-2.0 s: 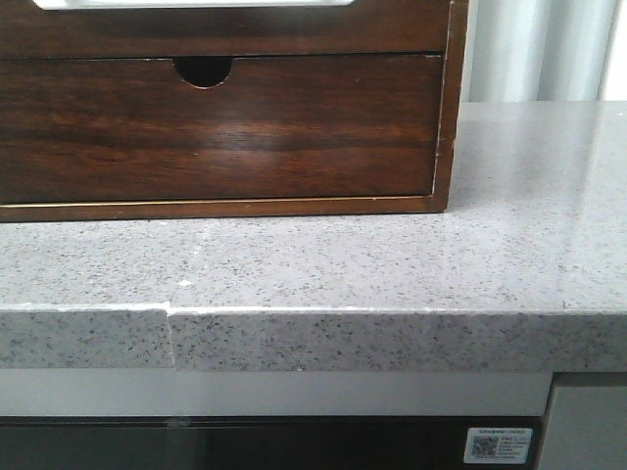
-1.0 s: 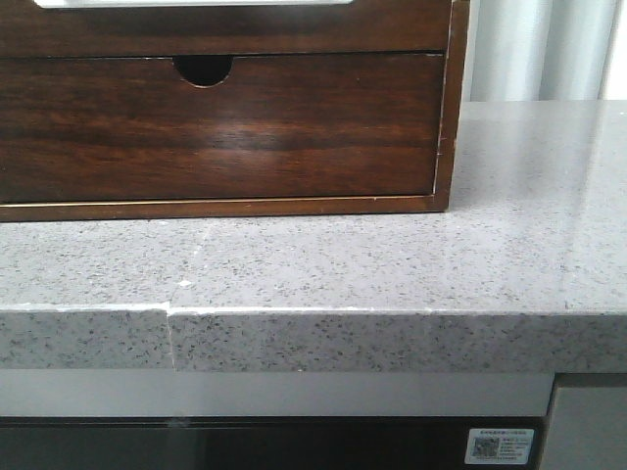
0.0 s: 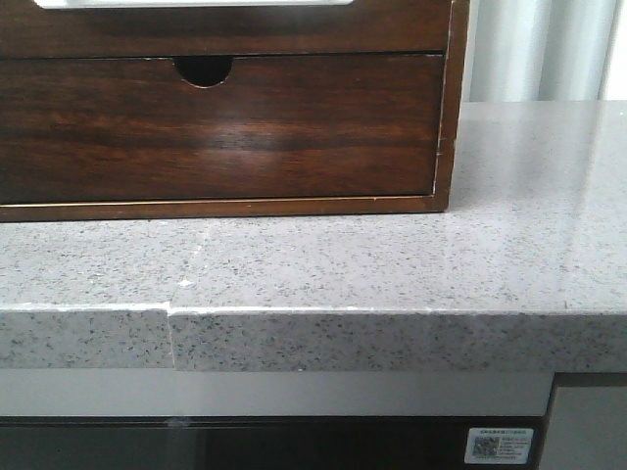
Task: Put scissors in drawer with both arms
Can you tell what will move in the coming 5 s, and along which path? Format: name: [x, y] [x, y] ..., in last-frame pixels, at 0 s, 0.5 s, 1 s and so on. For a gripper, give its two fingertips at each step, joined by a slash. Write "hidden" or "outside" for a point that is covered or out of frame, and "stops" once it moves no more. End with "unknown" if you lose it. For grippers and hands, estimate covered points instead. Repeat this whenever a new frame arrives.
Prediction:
dark wooden drawer with white panel: [221, 27] [221, 27] [221, 27] [221, 27] [221, 27] [221, 27] [221, 27] [221, 27] [223, 27] [231, 31] [241, 41]
left gripper: outside outside outside outside outside outside [80, 33]/[72, 20] [88, 21]/[80, 9] [95, 8]/[87, 1] [58, 10]/[49, 1] outside

